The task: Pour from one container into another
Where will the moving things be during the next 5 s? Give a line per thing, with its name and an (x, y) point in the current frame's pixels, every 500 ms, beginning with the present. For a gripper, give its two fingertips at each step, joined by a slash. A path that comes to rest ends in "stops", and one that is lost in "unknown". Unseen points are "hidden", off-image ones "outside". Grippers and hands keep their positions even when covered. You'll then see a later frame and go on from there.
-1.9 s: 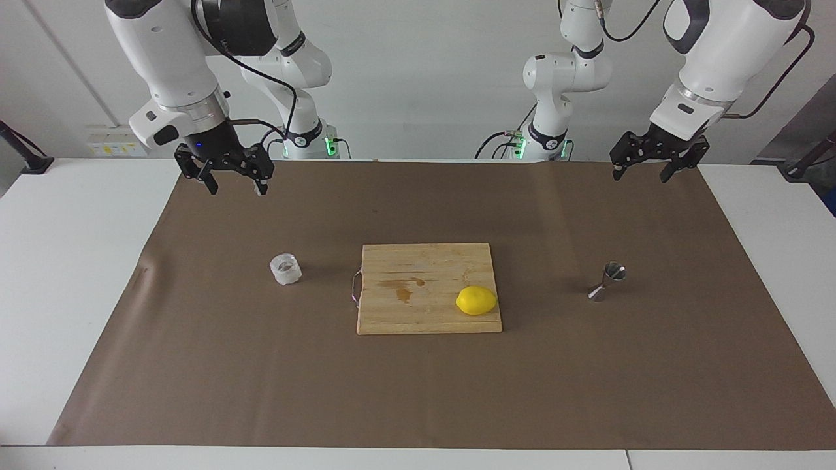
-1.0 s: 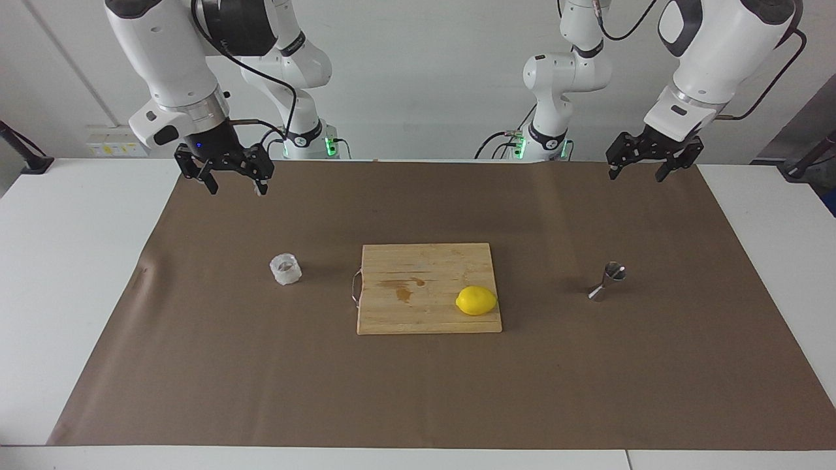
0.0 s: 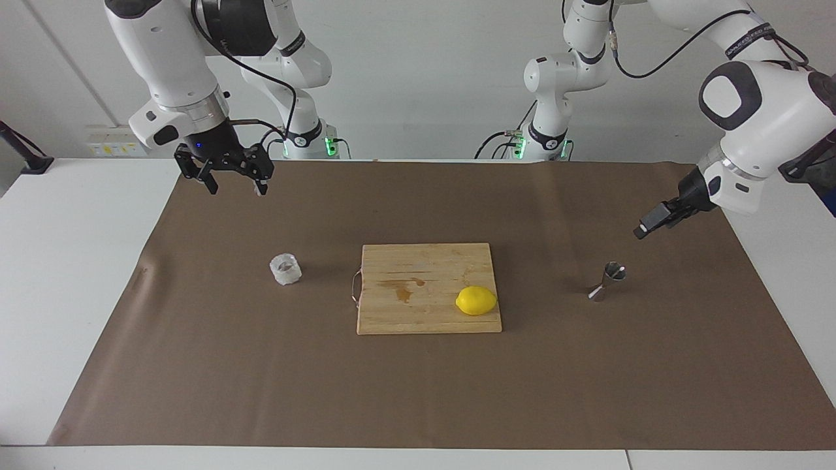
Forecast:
robot's left gripper: (647, 249)/(662, 232) (654, 267)/(633, 239) (649, 267)/(613, 245) (635, 269)/(596, 252) (641, 272)/(602, 258) (636, 276)/(598, 265) (643, 282)/(604, 271) (636, 284)/(600, 274) stops

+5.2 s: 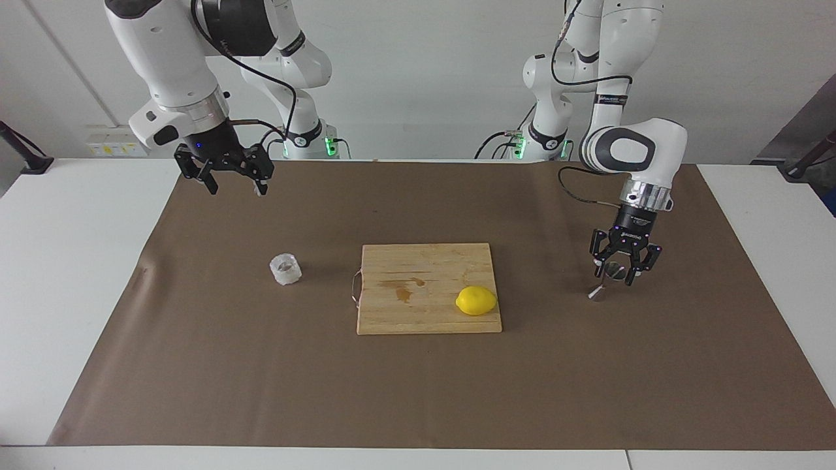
metal jigger: (606, 281) (606, 280) (606, 275) (601, 270) (588, 270) (539, 260) (477, 242) (441, 245) (419, 261) (406, 268) (402, 268)
robot's left gripper: (630, 285)/(602, 278) (627, 285)/(603, 279) (616, 284)/(610, 283) (614, 284)/(610, 283) (599, 285)/(596, 284) (536, 268)/(533, 267) (466, 244)/(463, 243) (433, 249)/(430, 248) (407, 267)/(405, 265) (392, 276)/(390, 275) (389, 276)/(384, 272)

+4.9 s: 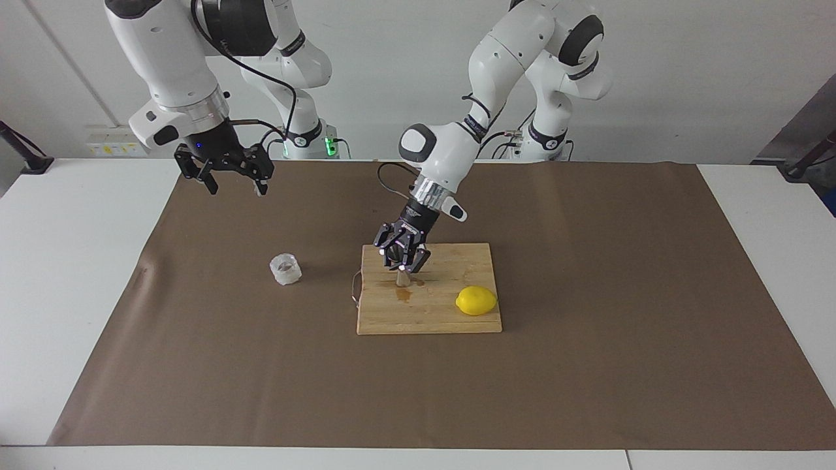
robot's left gripper: (389, 276)/(384, 272) (393, 278)/(382, 270) (398, 280)/(381, 268) (403, 276)/(374, 256) (420, 274)/(387, 251) (446, 287)/(418, 258) (475, 292)/(465, 263) (497, 283)/(506, 256) (525, 261)/(556, 244) (562, 238)/(606, 233) (595, 229)/(639, 224)

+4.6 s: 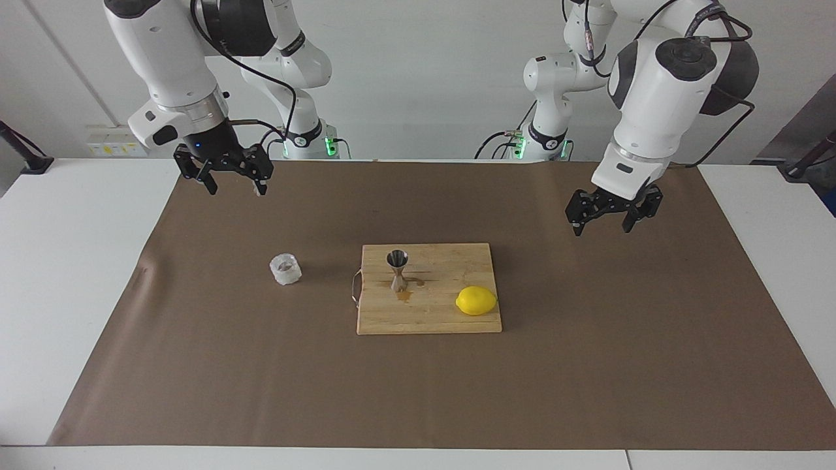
small clear glass: (286, 269) (286, 269) (286, 269) (286, 269) (286, 269) (286, 269) (286, 269) (287, 269) (289, 269) (302, 268) (329, 264)
robot's left gripper: (578, 232)/(623, 229) (598, 228)/(641, 223) (614, 226)/(657, 222) (633, 196)/(675, 193) (629, 185)/(674, 185) (634, 183)/(678, 184) (630, 183)/(674, 184) (630, 184)/(674, 184) (632, 170)/(677, 171) stops
robot's right gripper: (216, 191)/(262, 191) (207, 192)/(253, 192) (216, 210)/(262, 200) (231, 246)/(268, 224) (246, 269)/(270, 241) (261, 279)/(278, 249) (276, 288)/(290, 258) (281, 288)/(293, 261) (285, 284)/(292, 268) (301, 282)/(310, 266) (325, 279)/(336, 262)

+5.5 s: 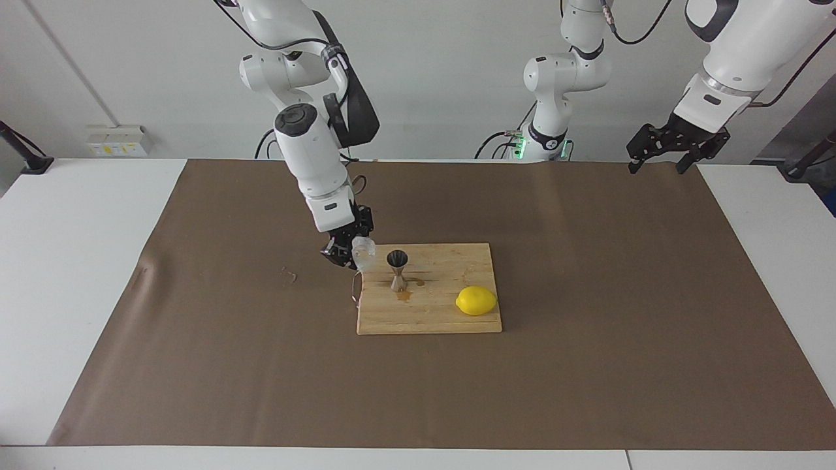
robot's right gripper: (354, 268)/(366, 253) (358, 266)/(368, 251) (364, 270)/(370, 255) (368, 272)/(371, 258) (371, 273)/(371, 259) stops

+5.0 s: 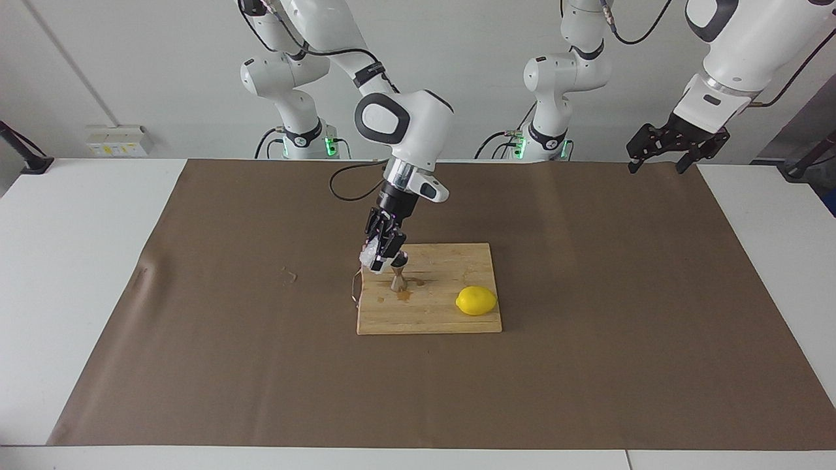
small clear glass: (375, 256) (377, 256) (378, 255) (373, 253) (361, 253) (335, 254) (313, 251) (296, 249) (278, 257) (267, 264) (272, 275)
robot's right gripper: (375, 270)/(368, 259) (376, 269)/(370, 259) (376, 267)/(373, 256) (369, 265)/(372, 253) (346, 267)/(355, 253) (321, 269)/(333, 254) (300, 264)/(315, 248) (287, 261)/(303, 246) (269, 269)/(284, 253) (262, 275)/(275, 258) (270, 291)/(280, 274)

